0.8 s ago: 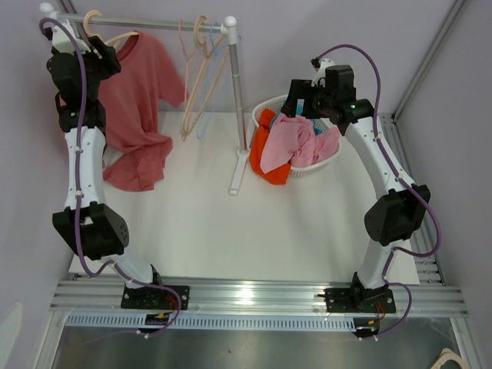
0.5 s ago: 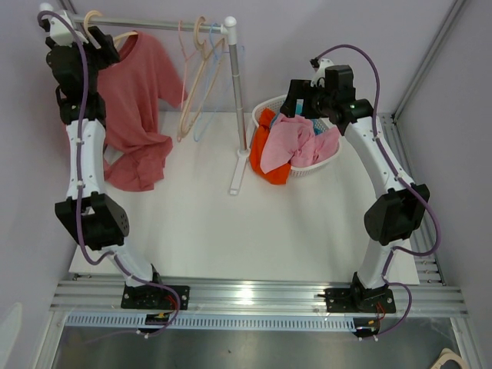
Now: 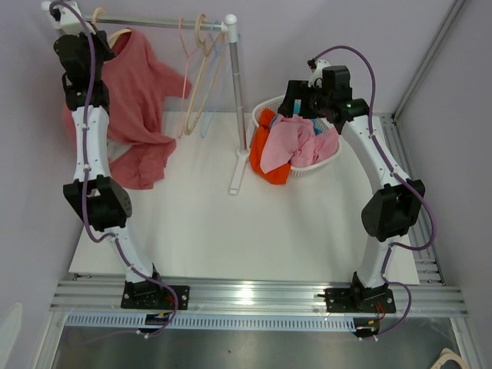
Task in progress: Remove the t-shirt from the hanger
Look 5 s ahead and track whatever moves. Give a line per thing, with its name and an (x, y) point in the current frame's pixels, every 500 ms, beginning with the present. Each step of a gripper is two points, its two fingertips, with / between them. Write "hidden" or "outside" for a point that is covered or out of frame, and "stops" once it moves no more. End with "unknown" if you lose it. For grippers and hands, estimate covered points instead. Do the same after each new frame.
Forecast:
salmon red t-shirt: (129, 108) (137, 110) (139, 106) (143, 107) (153, 120) (162, 159) (163, 179) (162, 180) (175, 204) (179, 196) (182, 196)
cream plastic hanger: (109, 55) (114, 55) (110, 44) (115, 56) (124, 69) (132, 114) (123, 134) (123, 139) (150, 128) (155, 150) (141, 190)
robot's left gripper: (103, 33)/(103, 33) (116, 34)/(116, 34) (110, 24)/(110, 24) (112, 35)/(112, 35) (119, 47)/(119, 47) (129, 90)/(129, 90) (117, 101)/(117, 101) (117, 107)/(117, 107) (124, 91)/(124, 91) (133, 78)/(133, 78) (144, 184)/(144, 184)
robot's right gripper: (279, 111)/(302, 111) (279, 113)/(301, 114) (279, 114)/(302, 114) (272, 122)/(295, 120) (263, 132)/(287, 128) (231, 193)/(246, 175) (209, 251)/(210, 217) (177, 236)/(182, 214) (197, 262)/(197, 262) (213, 252)/(213, 252) (201, 197)/(201, 197)

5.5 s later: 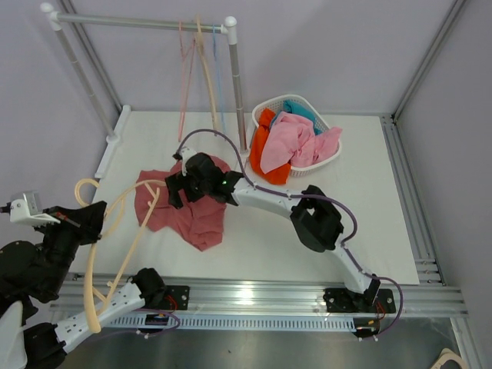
salmon red t-shirt: (184, 201) (191, 208) (226, 200) (295, 115) (297, 137) (302, 146) (307, 149) stops
cream plastic hanger: (118, 240) (108, 214) (114, 198) (127, 192) (133, 183) (131, 153) (128, 112) (140, 86) (148, 63) (155, 68) (155, 72)
white laundry basket: (297, 136) (297, 136) (297, 136) (297, 136) (298, 137) (302, 140) (306, 143) stops
robot's left gripper: (103, 201)/(103, 201) (89, 175)/(89, 175) (86, 156)/(86, 156) (118, 152)/(118, 152) (125, 147)/(125, 147) (137, 107)/(137, 107) (120, 70)/(120, 70) (135, 46)/(135, 46) (144, 24)/(144, 24) (159, 40)/(159, 40) (115, 43)/(149, 38)
robot's right gripper: (170, 202)/(191, 190) (177, 210)/(190, 201) (227, 244)/(228, 243) (304, 90)/(305, 90) (294, 144)/(295, 144) (307, 147)/(311, 148) (302, 132)/(320, 135) (306, 108)/(333, 111) (300, 107)/(326, 107) (296, 110)/(321, 110) (305, 85)/(333, 84)

